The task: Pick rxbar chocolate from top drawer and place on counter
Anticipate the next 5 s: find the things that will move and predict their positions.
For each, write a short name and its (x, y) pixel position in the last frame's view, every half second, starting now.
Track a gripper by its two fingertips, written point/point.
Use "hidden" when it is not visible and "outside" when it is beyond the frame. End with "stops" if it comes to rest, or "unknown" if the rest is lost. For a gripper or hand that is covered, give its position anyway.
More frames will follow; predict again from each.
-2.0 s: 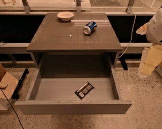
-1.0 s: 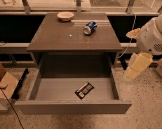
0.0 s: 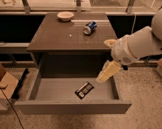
robot gripper with yellow fingers: (99, 81)/(105, 42) (92, 84)/(98, 48) (87, 87)/(93, 54) (84, 88)/(91, 56) (82, 89)/(89, 58) (78, 90)/(86, 60) (75, 91)/(83, 62) (74, 92)/(82, 65) (76, 93)/(84, 69) (77, 96)/(86, 73) (78, 97)/(87, 77)

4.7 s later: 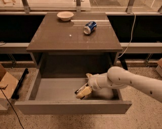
black rxbar chocolate bar: (84, 90) (84, 90) (84, 90) (85, 89) (84, 84) (83, 77) (82, 67) (81, 56) (81, 45) (81, 38) (84, 38)
robot gripper with yellow fingers: (77, 97)/(87, 75) (78, 97)/(88, 78) (79, 94)/(88, 79) (80, 91)/(87, 80) (80, 86)/(86, 75) (79, 78)/(84, 68) (78, 68)/(83, 56) (77, 58)/(82, 44) (77, 47)/(82, 34) (77, 39)/(82, 27) (80, 39)/(85, 28)

